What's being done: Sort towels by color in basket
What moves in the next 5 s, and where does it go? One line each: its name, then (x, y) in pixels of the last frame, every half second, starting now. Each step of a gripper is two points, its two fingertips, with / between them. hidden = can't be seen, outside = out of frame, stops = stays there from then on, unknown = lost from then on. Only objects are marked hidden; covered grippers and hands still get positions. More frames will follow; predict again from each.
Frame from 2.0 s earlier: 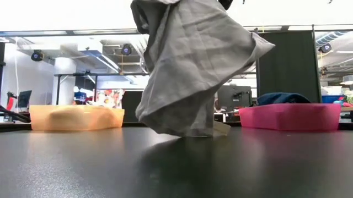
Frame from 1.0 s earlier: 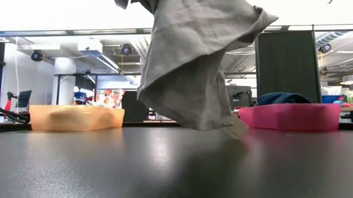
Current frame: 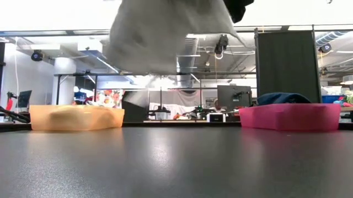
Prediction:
grey towel: (163, 36) (167, 45) (169, 52) (170, 49) (182, 45) (195, 49) (197, 42) (191, 38) (179, 40) (159, 52) (170, 44)
left gripper: outside outside outside outside outside (158, 4)/(157, 2) (185, 3)/(181, 3) (195, 3)/(191, 5) (186, 9)/(183, 11) (166, 28)/(163, 28) (180, 9)/(177, 11)
right gripper: (176, 4)/(180, 9) outside outside (163, 0)/(165, 3) outside (167, 0)/(171, 3) outside outside outside (197, 7)/(200, 5) (172, 15)/(176, 18)

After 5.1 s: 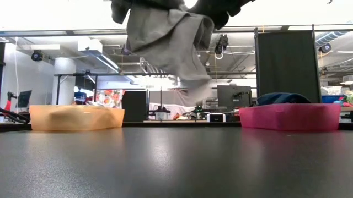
grey towel: (172, 43) (166, 35) (186, 46) (201, 60) (203, 62) (203, 67) (205, 66) (185, 65) (149, 74) (114, 82) (79, 91)
left gripper: (183, 6)/(180, 8) (177, 2)/(172, 5) (172, 16)/(165, 21) (151, 9)/(146, 10) (175, 4)/(171, 3) (206, 31)/(186, 38) (208, 43)/(204, 44) (181, 43)/(177, 45) (149, 57)/(145, 58) (117, 71)/(114, 70) (85, 84)/(82, 83)
right gripper: (167, 16)/(171, 21) (157, 9)/(161, 13) (166, 13)/(169, 17) (167, 17)/(171, 17) (166, 17)/(170, 15) (168, 22)/(172, 21) (190, 43)/(196, 50) (208, 35)/(212, 38) (210, 34)/(213, 38) stops

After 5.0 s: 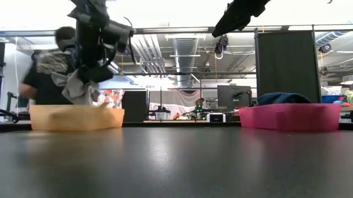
grey towel: (79, 91) (81, 101) (84, 107) (82, 109) (79, 111) (77, 112) (76, 114) (76, 114) (75, 112) (74, 110) (73, 108)
left gripper: (85, 84)/(82, 83) (93, 97)/(89, 96) (100, 105)/(97, 104) (98, 107)/(95, 106) (93, 106)/(90, 105) (91, 108)/(87, 108) (90, 113)/(86, 112) (89, 113)/(83, 112) (89, 111)/(78, 109) (90, 106)/(71, 103) (94, 96)/(78, 91)
right gripper: (212, 34)/(215, 37) (212, 35)/(215, 38) (213, 39)/(216, 42) (214, 41)/(216, 43) (213, 41)/(215, 43) stops

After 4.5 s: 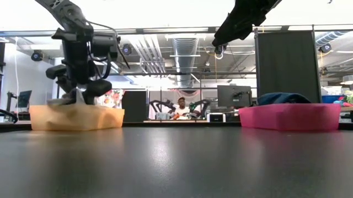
left gripper: (90, 106)/(71, 103) (94, 96)/(78, 91) (95, 90)/(83, 85) (86, 102)/(77, 98) (76, 114)/(70, 112) (73, 111)/(68, 109) (74, 99)/(68, 96) (86, 75)/(81, 73) (111, 38)/(106, 38) outside (113, 7)/(108, 4)
right gripper: (212, 43)/(215, 46) (212, 43)/(215, 46) (212, 43)/(215, 46) (212, 43)/(215, 46) (212, 43)/(215, 46) (211, 41)/(214, 45) (211, 39)/(214, 42) (211, 28)/(214, 32) (212, 15)/(215, 19) outside outside

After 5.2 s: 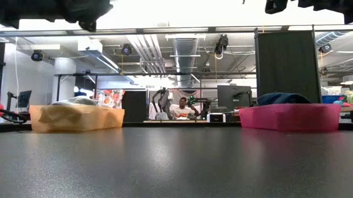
left gripper: (113, 7)/(108, 4) (88, 3)/(84, 2) (83, 19)/(77, 14) (89, 48)/(84, 43) (90, 48)/(85, 44) (91, 51)/(86, 47) (92, 54)/(87, 51) (92, 57)/(88, 54) stops
right gripper: outside outside (297, 25)/(301, 0) (298, 29)/(298, 0) (296, 47)/(295, 2) stops

